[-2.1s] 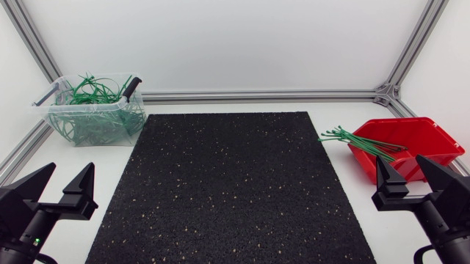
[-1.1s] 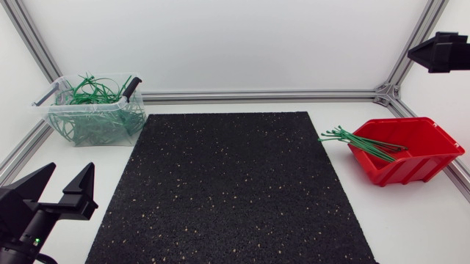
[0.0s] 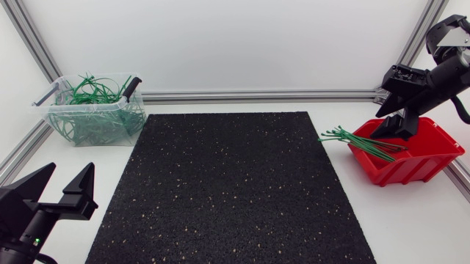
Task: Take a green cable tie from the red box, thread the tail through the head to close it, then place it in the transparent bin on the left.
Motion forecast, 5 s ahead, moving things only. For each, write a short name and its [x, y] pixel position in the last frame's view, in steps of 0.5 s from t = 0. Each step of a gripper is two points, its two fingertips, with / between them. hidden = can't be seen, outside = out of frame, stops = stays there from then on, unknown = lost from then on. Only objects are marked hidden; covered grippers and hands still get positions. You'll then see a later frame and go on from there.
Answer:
green cable tie: [372, 148] [372, 148] [373, 148] [374, 149] [377, 153] [383, 162] [383, 164] [383, 164] [383, 165] [383, 163] [388, 162]
robot's right gripper: [373, 142]/[381, 120] [359, 158]/[361, 143] [353, 155]/[355, 143] [351, 160]/[352, 156] [360, 160]/[361, 158] [361, 178]/[362, 150] [371, 182]/[370, 156] [368, 196]/[366, 172] [362, 194]/[360, 172] [360, 177]/[360, 156] [363, 177]/[363, 171]

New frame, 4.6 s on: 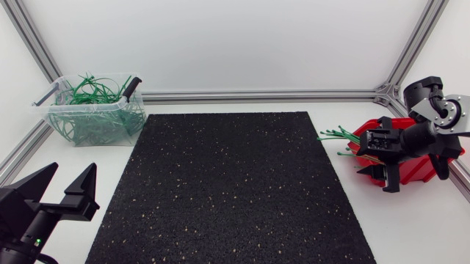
green cable tie: [383, 163] [388, 162] [397, 147] [409, 119] [417, 97] [400, 97] [350, 107] [292, 112] [240, 130] [195, 148] [208, 178]
robot's right gripper: [360, 178]/[360, 158] [363, 176]/[363, 172] [370, 168]/[370, 168] [391, 98]/[391, 98] [418, 55]/[418, 55] [397, 60]/[397, 60] [337, 73]/[337, 73] [291, 60]/[291, 60] [242, 77]/[242, 77] [202, 91]/[202, 91] [232, 128]/[232, 128]

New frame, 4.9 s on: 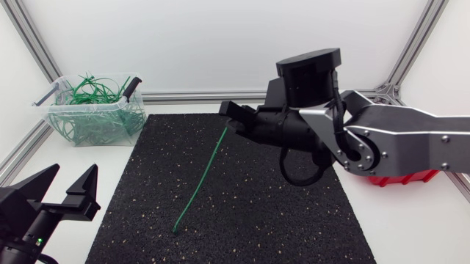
green cable tie: [206, 173] [226, 210] [224, 214] [222, 219] [221, 221] [221, 221] [221, 221] [221, 221] [221, 221] [221, 221] [225, 222]
robot's right gripper: [226, 121]/[226, 121] [257, 164]/[257, 164] [264, 181]/[268, 181] [266, 199]/[288, 197] [244, 187]/[269, 174] [237, 215]/[246, 181] [228, 235]/[223, 195] [222, 241]/[215, 210] [209, 247]/[202, 222] [195, 254]/[189, 233] [191, 251]/[189, 242]

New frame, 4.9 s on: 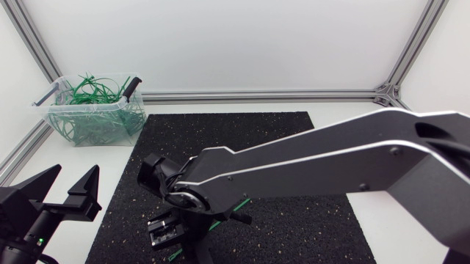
green cable tie: [221, 221] [240, 228] [258, 208] [280, 194] [276, 194] [261, 174] [255, 169] [252, 171] [249, 172] [247, 169] [247, 167]
robot's left gripper: [65, 162]/[105, 164] [65, 162]/[105, 164] [66, 160]/[106, 163] [75, 161]/[113, 164] [97, 150]/[127, 151] [132, 141]/[146, 139] [150, 125]/[153, 124] [177, 113]/[179, 111] [205, 122]/[214, 120] [221, 118]/[235, 114] [225, 118]/[234, 116]
robot's right gripper: [191, 251]/[188, 240] [200, 246]/[199, 245] [217, 205]/[217, 205] [244, 176]/[245, 175] [247, 169]/[248, 168] [239, 141]/[240, 140] [238, 123]/[239, 123] [235, 131]/[236, 131] [230, 136]/[231, 135] [230, 132]/[231, 131] [230, 132]/[231, 131]

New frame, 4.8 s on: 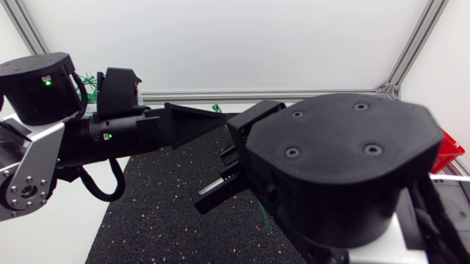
green cable tie: [247, 167] [247, 167] [245, 168] [242, 169] [240, 169] [236, 166] [222, 178] [220, 172] [222, 179] [223, 181] [223, 175]
robot's left gripper: [224, 118]/[234, 116] [226, 115]/[233, 114] [231, 115]/[235, 114] [233, 112]/[237, 111] [235, 111]/[235, 111] [232, 109]/[233, 109] [225, 108]/[225, 108] [225, 111]/[226, 110] [226, 114]/[226, 114] [226, 116]/[226, 116] [219, 123]/[223, 123]
robot's right gripper: [230, 132]/[231, 131] [230, 132]/[231, 131] [230, 132]/[231, 132] [229, 133]/[230, 133] [228, 134]/[229, 133] [218, 135]/[221, 133] [226, 152]/[237, 141] [219, 153]/[226, 144] [212, 154]/[215, 149] [207, 152]/[208, 151] [209, 147]/[209, 147]

